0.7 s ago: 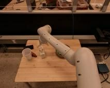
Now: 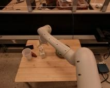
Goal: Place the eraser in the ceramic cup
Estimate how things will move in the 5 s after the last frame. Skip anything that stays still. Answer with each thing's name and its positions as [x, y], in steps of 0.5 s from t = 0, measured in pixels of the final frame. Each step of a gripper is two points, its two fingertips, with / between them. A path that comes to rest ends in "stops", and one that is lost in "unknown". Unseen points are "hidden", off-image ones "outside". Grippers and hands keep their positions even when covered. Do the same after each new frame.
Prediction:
robot's right gripper: [47, 46]/[38, 47] [47, 46]/[38, 47] [47, 46]/[38, 47] [48, 43]/[39, 46] [43, 37]/[35, 42] [41, 36]/[34, 42] [38, 38]/[32, 44] [34, 39]/[30, 46] [33, 39]/[29, 46] [32, 40]/[28, 47] [31, 42]/[27, 49]

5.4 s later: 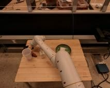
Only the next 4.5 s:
black eraser: [28, 47] [28, 48] [28, 48] [28, 47] [28, 43] [28, 42] [28, 44] [27, 45] [26, 47] [25, 48]
robot's right gripper: [32, 43]/[28, 50] [32, 44]/[28, 51] [31, 46]/[29, 50] [30, 46]/[29, 48] [32, 41]/[30, 44] [33, 41]/[31, 44] [33, 42]/[32, 46] [33, 44]/[32, 47] [32, 45]/[31, 49] [30, 44]/[27, 52]

